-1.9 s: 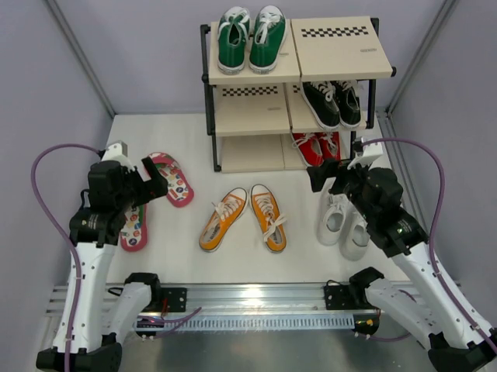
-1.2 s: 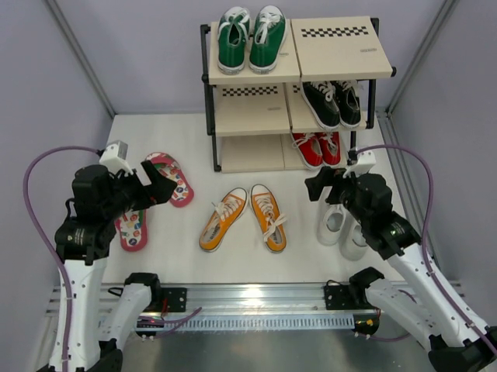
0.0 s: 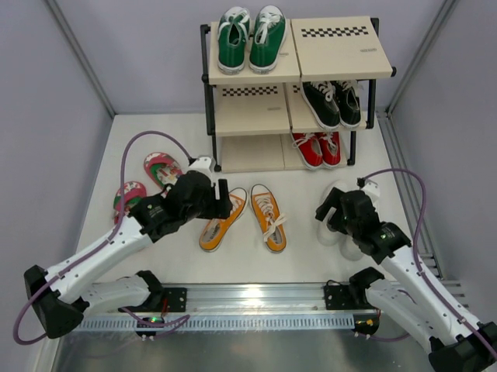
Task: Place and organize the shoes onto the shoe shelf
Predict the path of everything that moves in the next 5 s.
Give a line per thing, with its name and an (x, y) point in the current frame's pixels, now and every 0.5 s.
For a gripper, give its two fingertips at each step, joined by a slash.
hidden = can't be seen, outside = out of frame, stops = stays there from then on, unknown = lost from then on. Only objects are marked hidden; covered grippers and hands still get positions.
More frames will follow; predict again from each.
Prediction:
orange sneaker: (223, 219) (223, 219) (223, 219) (223, 219) (223, 219) (215, 213) (223, 198) (226, 179) (230, 164) (239, 154) (241, 151)
robot's left gripper: (211, 204)/(232, 206) (198, 216)/(217, 215) (190, 223)/(209, 222) (192, 229)/(211, 231) (194, 236)/(205, 235) (201, 236)/(201, 236) (206, 219)/(206, 219) (213, 201)/(213, 201) (220, 186)/(220, 186) (226, 175)/(226, 175) (229, 171)/(229, 171)
robot's right gripper: (318, 210)/(342, 222) (285, 208)/(307, 210) (251, 217)/(273, 213) (259, 211)/(283, 208) (265, 212)/(289, 210) (275, 213)/(300, 211) (279, 209)/(305, 209) (284, 210)/(309, 211) (285, 207)/(310, 209) (288, 206)/(312, 208) (289, 207)/(314, 209)

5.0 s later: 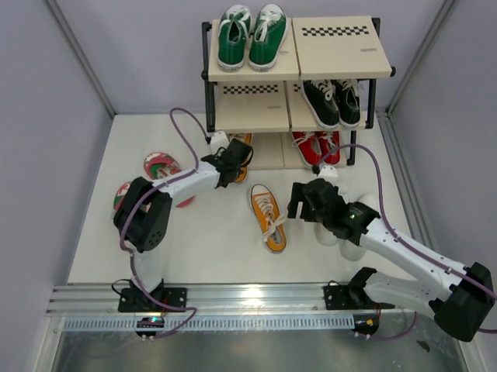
orange sneaker: (268, 218) (268, 218) (268, 218) (268, 218) (268, 218) (275, 210) (273, 186) (272, 169) (265, 158) (265, 153) (264, 152)
robot's left gripper: (229, 171)/(229, 171) (228, 172)/(236, 168) (218, 173)/(240, 162) (202, 194)/(226, 184) (194, 202)/(218, 192) (191, 206)/(215, 195) (188, 209)/(213, 198) stops
robot's right gripper: (289, 207)/(314, 209) (288, 209)/(312, 210) (276, 218)/(299, 214) (274, 227)/(293, 223) (278, 233)/(285, 232) (286, 227)/(287, 227) (283, 202)/(284, 202) (282, 184)/(283, 184) (276, 174)/(276, 174) (273, 168)/(274, 168) (273, 168)/(274, 168)

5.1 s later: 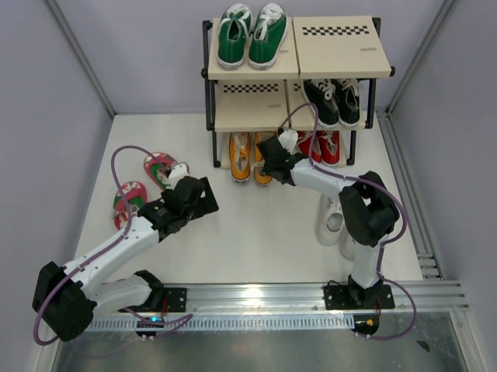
orange sneaker: (264, 153) (262, 150) (262, 148) (262, 147) (262, 147) (262, 147) (262, 148) (262, 151) (262, 152) (262, 147) (261, 143)
robot's left gripper: (188, 210)/(214, 201) (188, 210)/(214, 201) (184, 195)/(209, 186) (192, 127)/(217, 122) (199, 113)/(219, 108) (206, 104)/(212, 102) (207, 104)/(212, 103) (206, 111)/(211, 109) stops
robot's right gripper: (273, 168)/(273, 168) (268, 163)/(272, 165) (264, 163)/(278, 167) (259, 180)/(276, 182) (261, 184)/(278, 187) (261, 183)/(277, 187) (262, 184)/(278, 187) (265, 188)/(281, 190) (260, 188)/(273, 189) (265, 179)/(271, 179) (259, 172)/(265, 172)

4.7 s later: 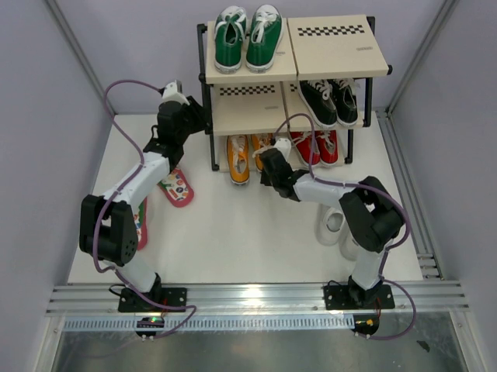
robot's left gripper: (206, 114)/(211, 112) (206, 114)/(211, 112) (206, 114)/(211, 112) (206, 114)/(211, 112) (206, 115)/(211, 114) (206, 115)/(211, 114) (203, 125)/(215, 121) (189, 138)/(204, 132) (202, 173)/(202, 173) (219, 159)/(219, 159) (222, 152)/(222, 152)
robot's right gripper: (265, 174)/(271, 175) (260, 173)/(266, 173) (255, 177)/(268, 177) (238, 188)/(250, 187) (235, 180)/(247, 179) (241, 172)/(253, 172) (238, 176)/(256, 175) (247, 170)/(268, 169) (275, 181)/(296, 184) (280, 182)/(300, 185) (281, 183)/(302, 186)

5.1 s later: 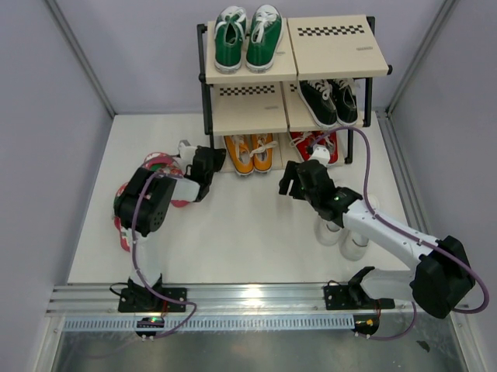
robot's left gripper: (224, 149)/(224, 149) (226, 147)/(226, 147) (229, 144)/(229, 144) (219, 144)/(223, 138) (183, 177)/(201, 164) (160, 217)/(182, 204) (159, 218)/(181, 206) (158, 219)/(180, 206) (155, 220)/(178, 206) (144, 214)/(164, 197) (144, 191)/(159, 177)
robot's right gripper: (281, 183)/(302, 186) (282, 182)/(303, 186) (283, 182)/(303, 185) (283, 186)/(306, 188) (304, 190)/(332, 196) (334, 210)/(359, 224) (331, 212)/(347, 221) (336, 218)/(345, 223) (336, 224)/(345, 229) (335, 216)/(349, 222) (332, 203)/(346, 209)

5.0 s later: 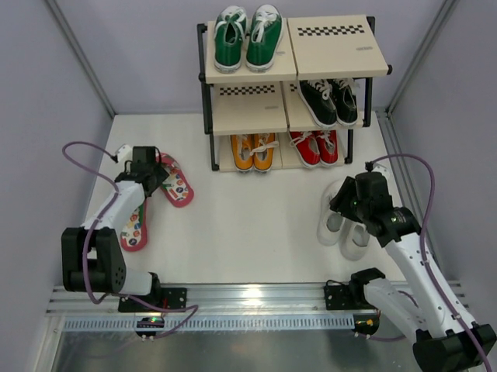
pink patterned flip-flop: (169, 179) (169, 179) (180, 189) (208, 211) (235, 230) (239, 226) (244, 212) (248, 196) (265, 167) (278, 136) (272, 121)
robot's left gripper: (145, 191)/(160, 177) (153, 183)/(160, 176) (166, 183)/(166, 183) (196, 208)/(196, 208) (226, 223)/(227, 223) (230, 220)/(230, 220) (233, 220)/(233, 220) (215, 208)/(233, 203) (170, 212)/(196, 200) (175, 215)/(202, 204) (172, 214)/(199, 204)
robot's right gripper: (331, 202)/(346, 209) (327, 199)/(342, 205) (323, 196)/(337, 201) (296, 193)/(309, 193) (259, 209)/(280, 202) (247, 227)/(269, 216) (255, 215)/(258, 214) (262, 197)/(264, 197) (289, 149)/(291, 149) (290, 127)/(292, 127) (291, 113)/(293, 113)

